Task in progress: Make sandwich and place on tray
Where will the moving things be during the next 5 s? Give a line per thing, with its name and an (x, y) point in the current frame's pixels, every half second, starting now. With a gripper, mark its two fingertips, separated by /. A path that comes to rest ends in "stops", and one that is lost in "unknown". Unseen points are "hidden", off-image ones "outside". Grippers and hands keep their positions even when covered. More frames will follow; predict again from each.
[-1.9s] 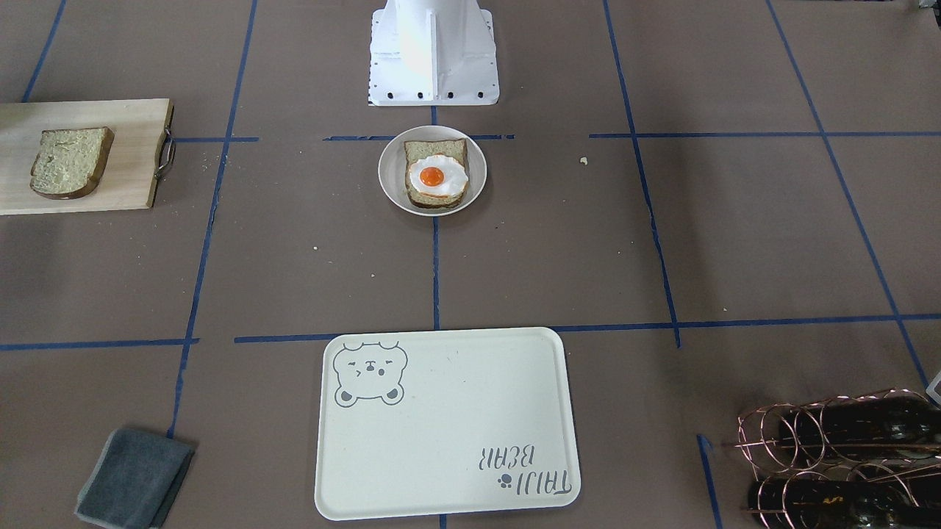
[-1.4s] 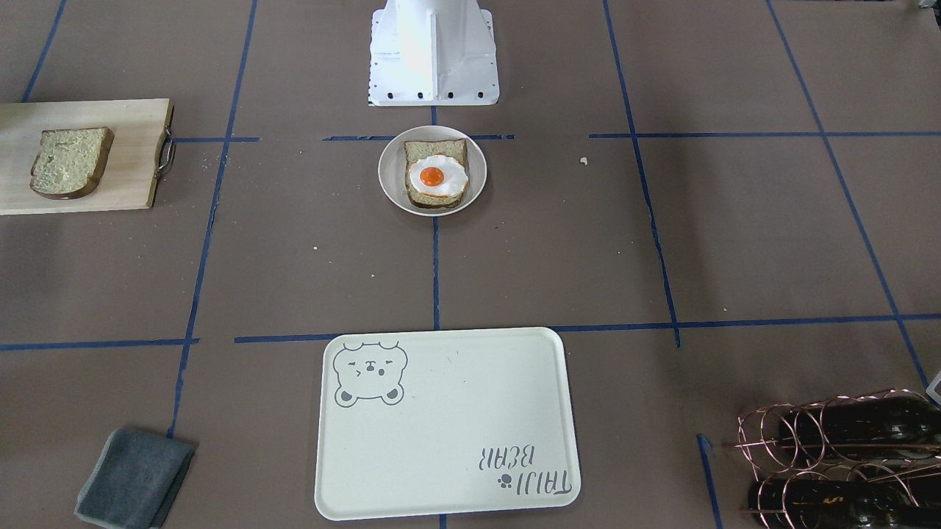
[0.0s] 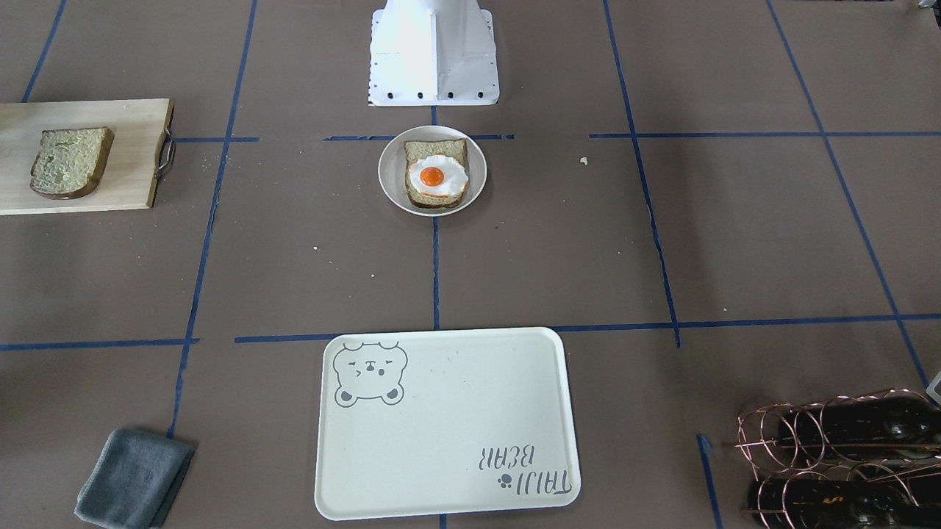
plain bread slice: (72, 162) (72, 162) (72, 162) (72, 162) (72, 162) (72, 162) (72, 162) (83, 157) (94, 152) (106, 147) (172, 164)
robot's right gripper: outside outside (13, 167)/outside (31, 167)/outside (48, 172)/(20, 180) (48, 171)/(21, 179) (51, 172)/(29, 179) (48, 175)/(42, 177) (55, 169)/(52, 170) (77, 150)/(75, 151) (136, 171)/(135, 172)

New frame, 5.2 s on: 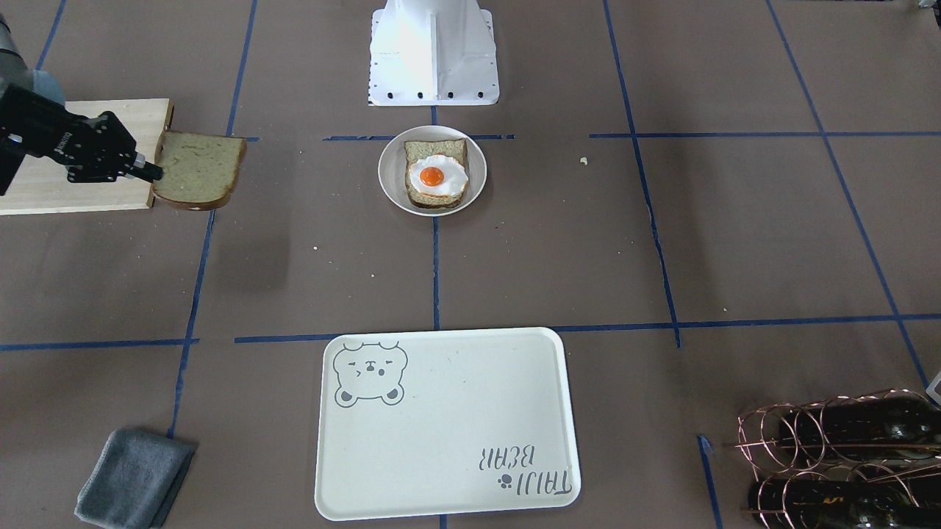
plain bread slice: (198, 170) (353, 183) (388, 178) (411, 172) (433, 167) stops
robot's left gripper: outside outside outside outside outside outside outside outside outside/(899, 176) (702, 192)/(652, 153) (576, 179)/(528, 157)
robot's right gripper: (178, 180)/(176, 182) (326, 192)/(324, 194) (411, 170)/(410, 171) (419, 169)/(417, 170) (407, 173)/(405, 175) (405, 180)/(379, 196) (348, 215)/(300, 231) (216, 250)/(157, 266) (5, 233)/outside outside outside

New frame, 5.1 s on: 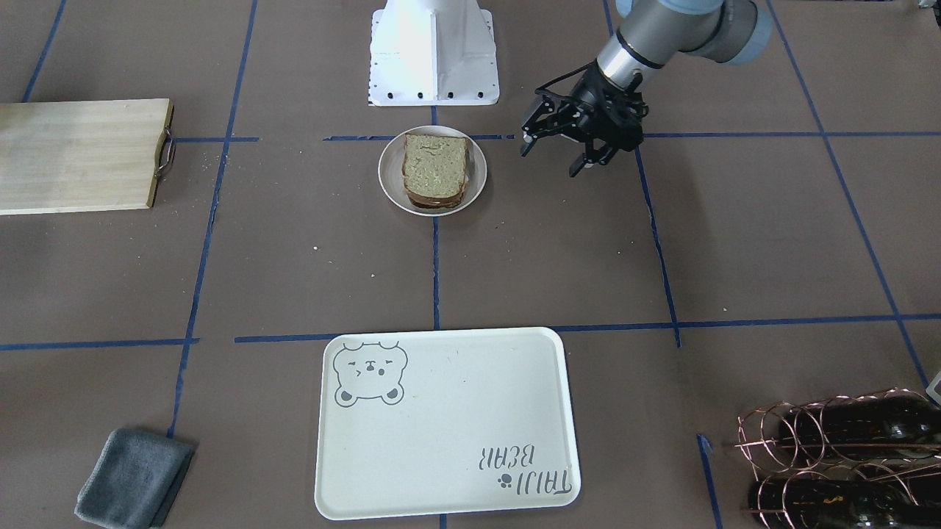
plain bread slice: (435, 166) (435, 166) (435, 166) (435, 166) (434, 167) (431, 166) (426, 165) (424, 179) (431, 262) (439, 352) (438, 378)
round white plate: (432, 170) (432, 170) (432, 170) (432, 170) (431, 170) (429, 169) (426, 170) (424, 184) (434, 270) (447, 365) (444, 388)
bread slice with fried egg: (437, 173) (437, 173) (437, 173) (437, 173) (436, 173) (433, 172) (429, 173) (428, 188) (437, 274) (448, 368) (446, 390)
robot's left gripper: (565, 177)/(519, 157) (512, 179)/(482, 174) (496, 174)/(474, 171) (485, 167)/(470, 165) (479, 168)/(471, 167) (476, 170)/(472, 170) (472, 170)/(470, 170) (485, 203)/(483, 203) (511, 292)/(509, 292) (507, 380)/(504, 380) (501, 411)/(497, 411)

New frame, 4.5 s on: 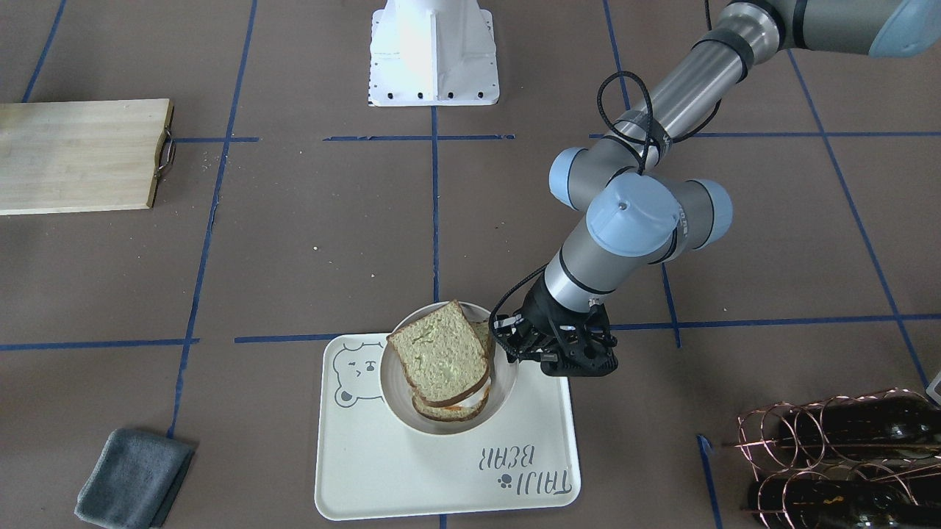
plain bread slice: (440, 354) (437, 378) (435, 403) (434, 420) stops
round white plate: (447, 367) (444, 388) (442, 409) (440, 425) stops
bread slice with fried egg: (448, 370) (446, 390) (443, 410) (441, 425) stops
robot's left gripper: (506, 381)/(504, 381) (501, 411)/(497, 411) (522, 420)/(491, 417) (587, 389)/(526, 378) (723, 318)/(657, 301) (907, 256)/(839, 237) outside outside outside stops

